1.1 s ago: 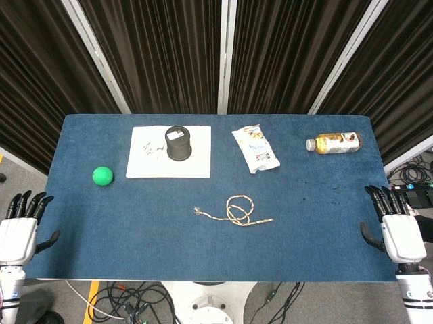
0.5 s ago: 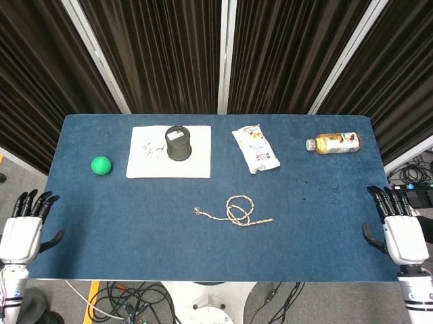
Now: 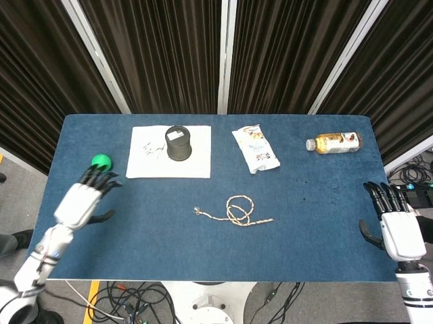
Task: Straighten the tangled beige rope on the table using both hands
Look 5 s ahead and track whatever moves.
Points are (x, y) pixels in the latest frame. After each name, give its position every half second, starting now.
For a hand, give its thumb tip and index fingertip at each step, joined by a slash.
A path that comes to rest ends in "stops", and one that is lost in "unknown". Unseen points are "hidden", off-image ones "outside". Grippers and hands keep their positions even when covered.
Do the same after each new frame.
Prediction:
beige rope: (235, 213) (235, 213) (235, 213) (235, 213) (235, 213) (231, 213) (226, 213) (225, 213) (225, 213) (224, 213) (218, 202)
left hand: (113, 211)/(122, 184) (174, 213)/(185, 194) (197, 216)/(206, 202) (202, 215)/(209, 204) (202, 214)/(208, 206) (190, 214)/(196, 205) (175, 214)/(181, 204) (175, 214)/(181, 205) (175, 214)/(181, 205) (173, 213)/(178, 205) (139, 201)/(142, 191)
right hand: (361, 220)/(363, 184) (359, 221)/(362, 184) (360, 222)/(362, 185) (361, 222)/(364, 186) (362, 222)/(365, 186) (330, 220)/(328, 194) (284, 219)/(276, 207) (264, 224)/(260, 217) (260, 223)/(256, 216) (262, 218)/(258, 213) (295, 202)/(291, 196)

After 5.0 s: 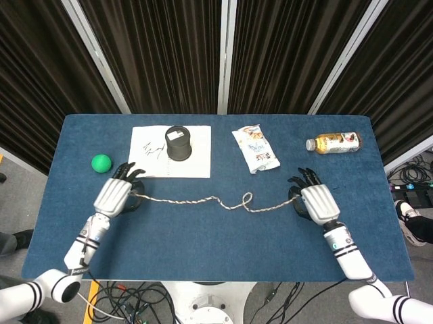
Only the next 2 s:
beige rope: (218, 202) (221, 204) (220, 208) stops
left hand: (139, 201)/(142, 191) (116, 201)/(117, 192) (119, 209)/(121, 194) (104, 211)/(104, 185) (77, 208)/(73, 177)
right hand: (295, 202)/(291, 196) (325, 205)/(321, 198) (324, 209)/(320, 197) (337, 210)/(333, 184) (359, 210)/(359, 178)

